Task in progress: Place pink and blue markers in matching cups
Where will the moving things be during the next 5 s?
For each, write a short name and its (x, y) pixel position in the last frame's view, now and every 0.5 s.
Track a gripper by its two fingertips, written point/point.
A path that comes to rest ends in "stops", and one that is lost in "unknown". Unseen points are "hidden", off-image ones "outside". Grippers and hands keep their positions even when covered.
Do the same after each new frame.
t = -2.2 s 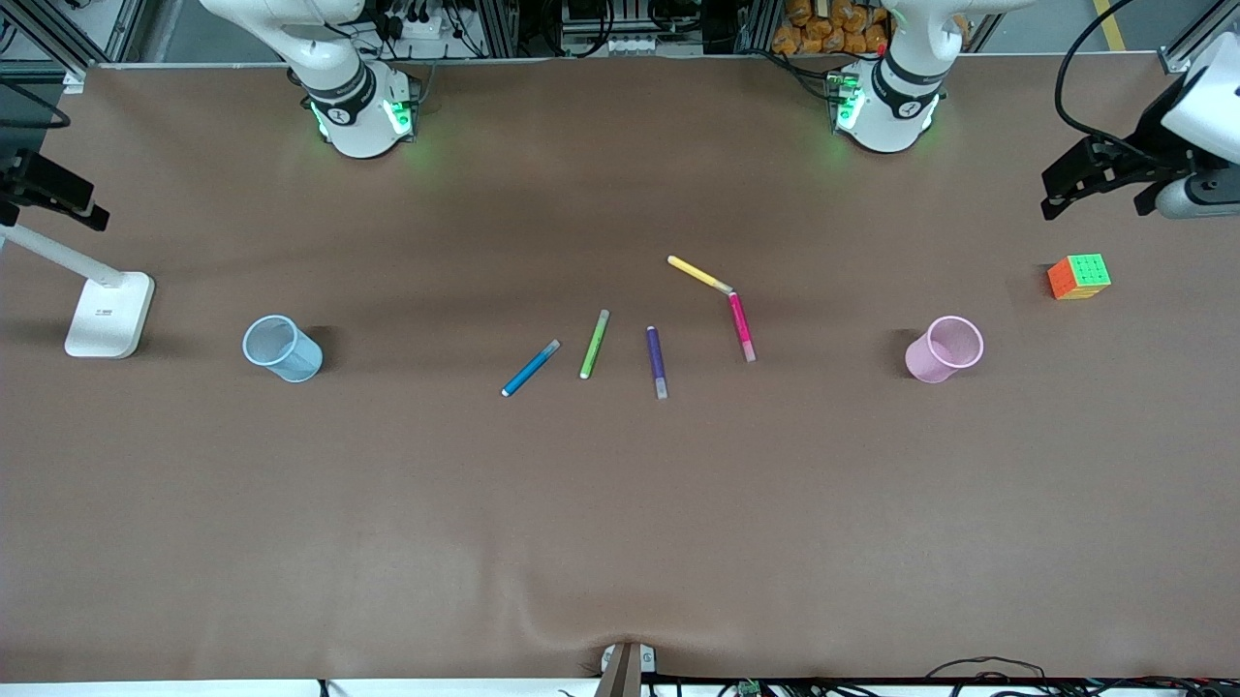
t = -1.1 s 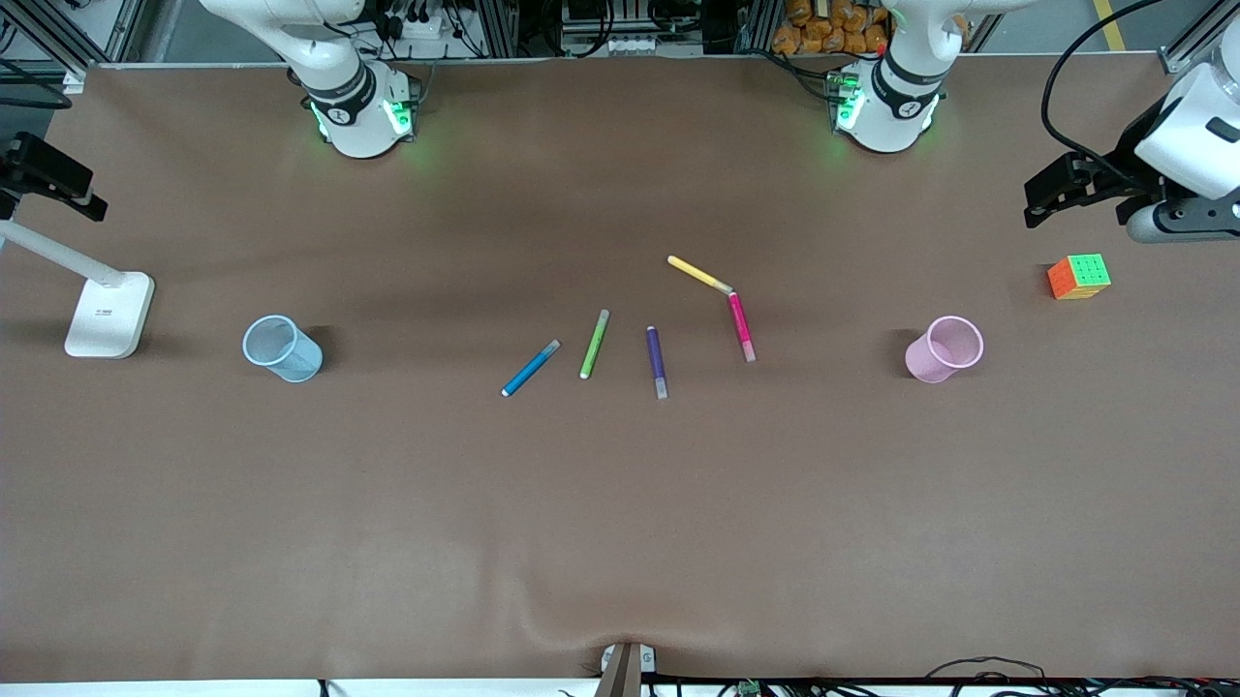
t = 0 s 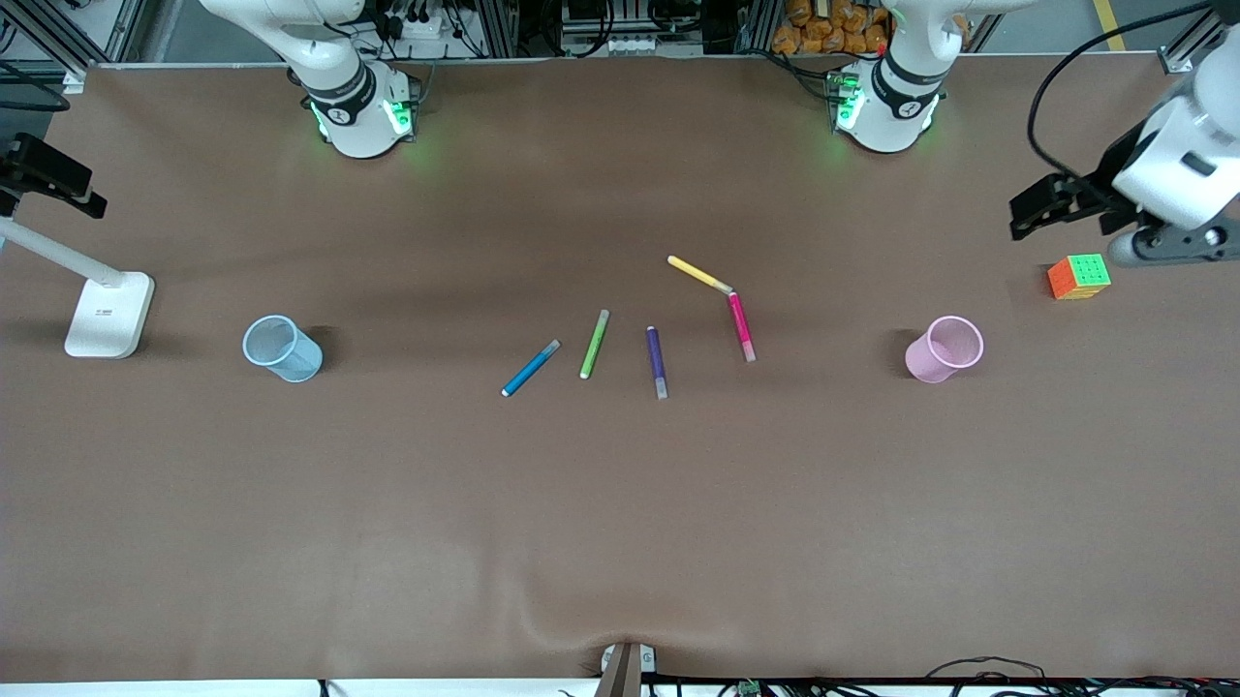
robot's left gripper: (1019, 237)/(1101, 230) (935, 246)/(1011, 236) (865, 255)/(937, 248) (787, 279)/(849, 269) (750, 294)/(805, 282) (739, 310)/(791, 297) (734, 324)/(784, 310) (733, 326)/(782, 312) (728, 342)/(773, 327) (736, 338)/(760, 330) (752, 344)/(759, 341)
robot's right gripper: (15, 209)/(101, 211) (16, 207)/(101, 209) (19, 204)/(104, 206) (21, 201)/(106, 203) (17, 202)/(100, 205) (49, 229)/(128, 232) (70, 243)/(147, 245) (105, 263)/(178, 267) (171, 249)/(240, 267) (209, 242)/(273, 270) (272, 268)/(326, 299)

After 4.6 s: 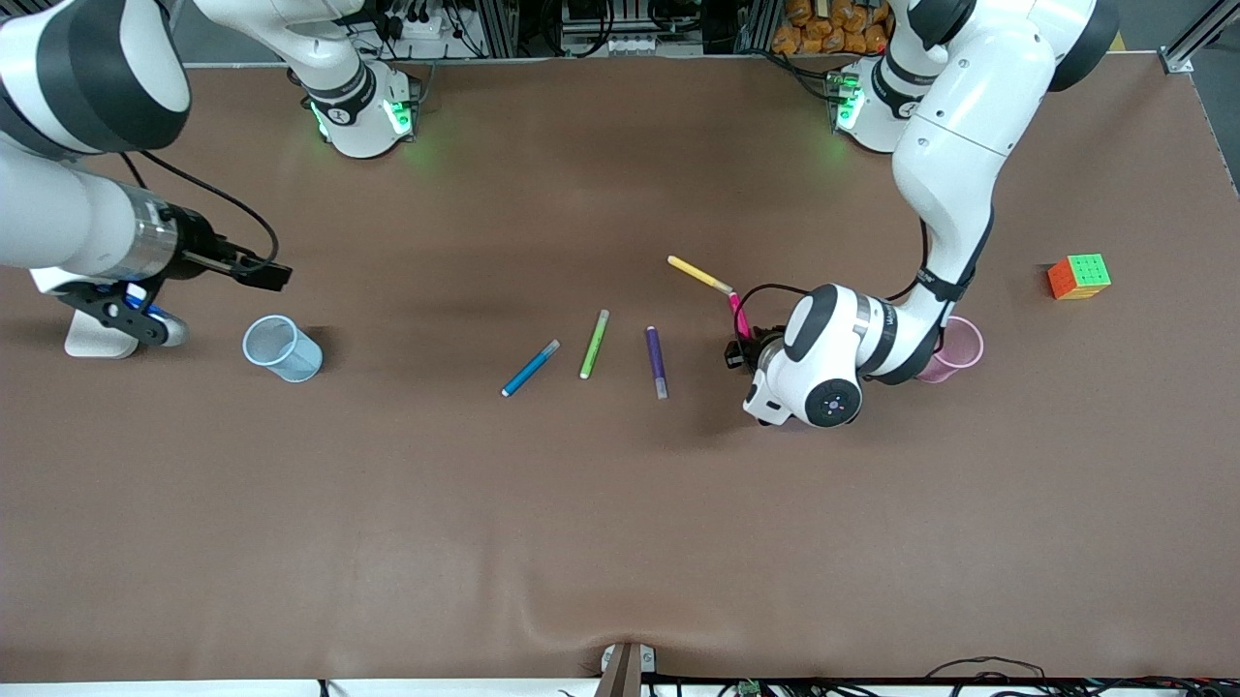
pink marker: (744, 327) (767, 341) (840, 335) (940, 334) (988, 340) (994, 341) (1000, 344) (1001, 350) (995, 354) (986, 354) (976, 355)
blue marker: (531, 368) (531, 368) (531, 368) (531, 368) (531, 368) (531, 368) (531, 368) (531, 368) (524, 370) (488, 365) (414, 348)
robot's left gripper: (738, 337)/(755, 331) (767, 352)/(774, 347) (842, 350)/(851, 345) (947, 346)/(957, 343) (1000, 350)/(1010, 348) (996, 350)/(1005, 348) (1003, 351)/(1013, 350) (1003, 359)/(1013, 357) (997, 362)/(1007, 360) (990, 363)/(1000, 361) (983, 358)/(992, 356)
robot's right gripper: (226, 245)/(287, 274) (308, 274)/(359, 307) (387, 276)/(429, 313) (480, 281)/(513, 319) (508, 309)/(537, 347) (539, 318)/(562, 348) (547, 330)/(562, 350) (551, 340)/(559, 350) (549, 347)/(554, 353) (519, 339)/(525, 346) (439, 314)/(446, 321)

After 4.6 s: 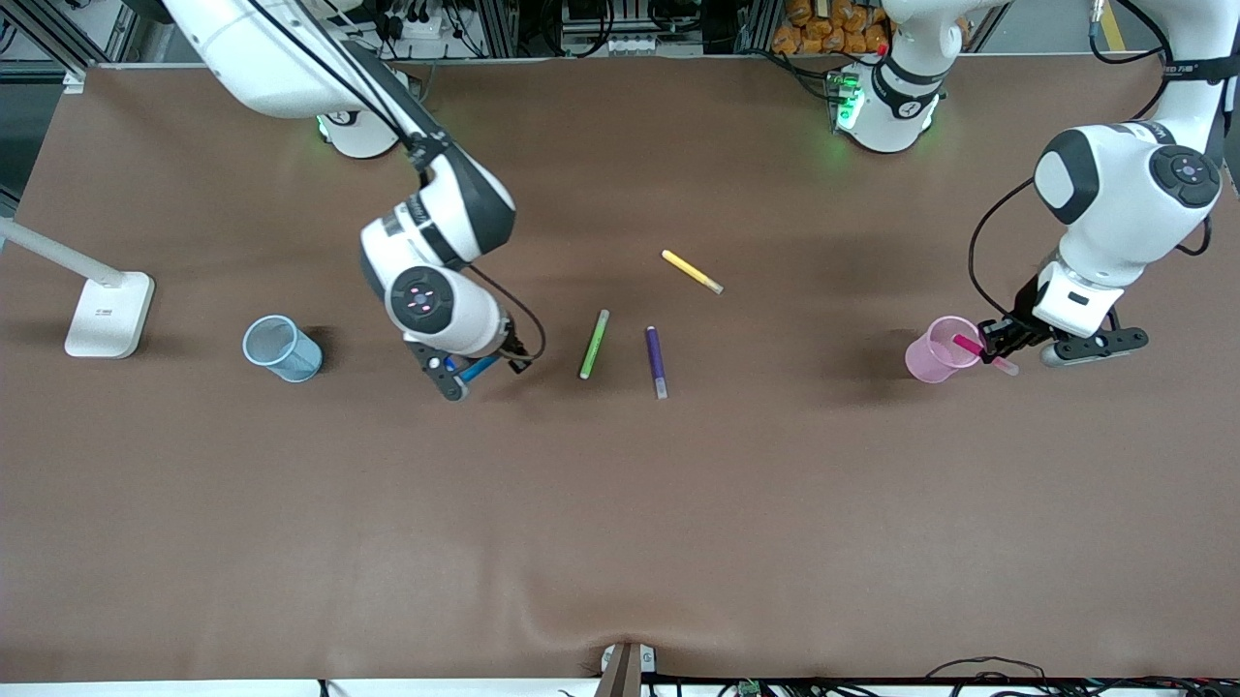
pink marker: (984, 354) (975, 355) (966, 356) (958, 356) (954, 356) stops
blue marker: (482, 364) (404, 346) (325, 327) (267, 314) (273, 317) (276, 321) (279, 330) stops
robot's left gripper: (988, 362)/(997, 360) (982, 357)/(991, 355) (971, 354)/(981, 352) (947, 355)/(990, 348) (954, 359)/(1006, 351) (966, 368)/(1020, 358) (964, 367)/(1021, 354) (972, 338)/(1036, 324) (1018, 336)/(1092, 322) (1070, 303)/(1154, 295) (1071, 232)/(1160, 227)
robot's right gripper: (511, 339)/(517, 346) (425, 309)/(432, 316) (319, 275)/(327, 281) (284, 267)/(292, 273) (291, 277)/(298, 281) (286, 279)/(292, 284) (289, 290)/(295, 295) (269, 289)/(298, 312) (227, 293)/(267, 316) (210, 320)/(260, 329) (141, 303)/(199, 298)

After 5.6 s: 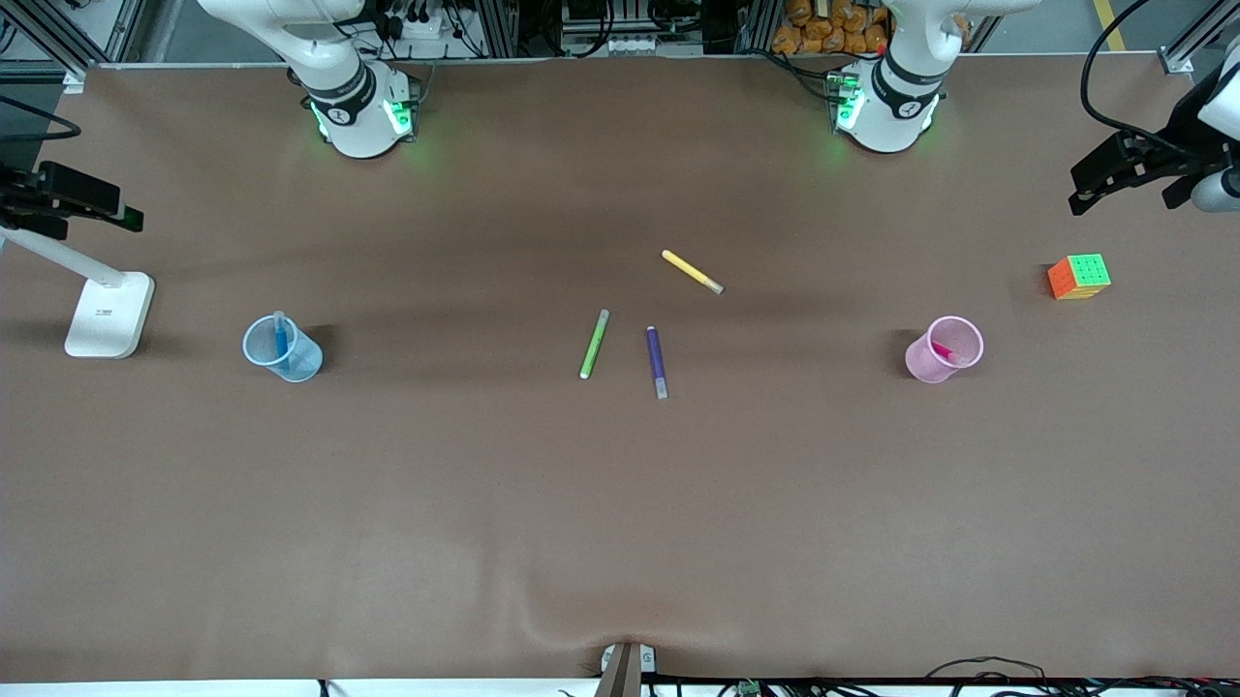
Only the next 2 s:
robot's left gripper: (1079, 213)/(1167, 206) (1082, 224)/(1168, 217) (1100, 235)/(1184, 224) stops
robot's right gripper: (70, 232)/(141, 223) (66, 220)/(140, 212) (39, 215)/(124, 202) (53, 220)/(137, 208) (55, 228)/(138, 216)

